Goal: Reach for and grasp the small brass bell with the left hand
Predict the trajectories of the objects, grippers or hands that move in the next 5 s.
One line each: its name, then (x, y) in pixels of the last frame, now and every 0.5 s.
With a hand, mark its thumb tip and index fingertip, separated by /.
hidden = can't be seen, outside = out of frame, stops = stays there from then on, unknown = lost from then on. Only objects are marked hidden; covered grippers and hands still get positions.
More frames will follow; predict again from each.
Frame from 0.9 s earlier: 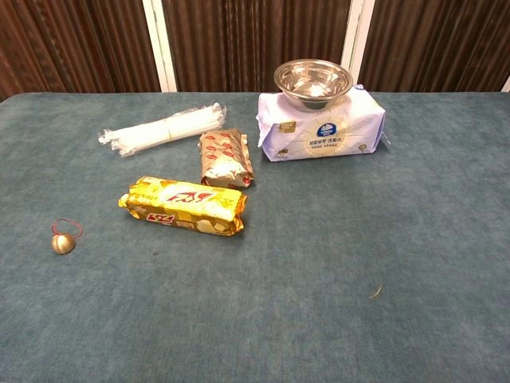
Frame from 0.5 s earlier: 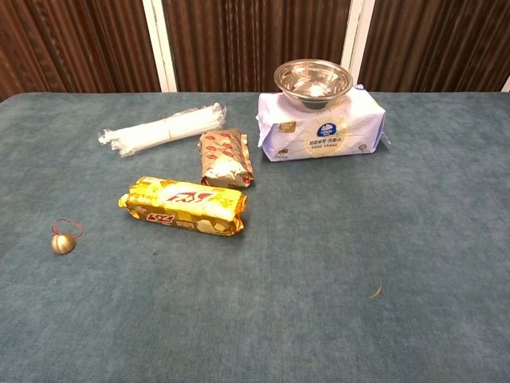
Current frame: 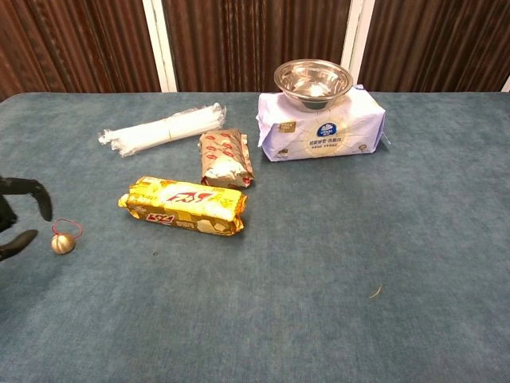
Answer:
small brass bell with red string: (64, 242) (64, 242) (64, 242) (64, 242) (65, 243) (65, 243) (65, 243) (53, 223) (46, 214) (51, 223) (55, 239)
left robot hand: (36, 232)/(49, 219) (53, 231)/(61, 223) (56, 233)/(62, 227) (58, 237)/(61, 231) (58, 239)/(60, 233) (58, 239)/(59, 234) (58, 239)/(59, 235) (46, 218)/(46, 213) (38, 208)/(39, 203) (43, 218)/(43, 212) (48, 231)/(56, 219)

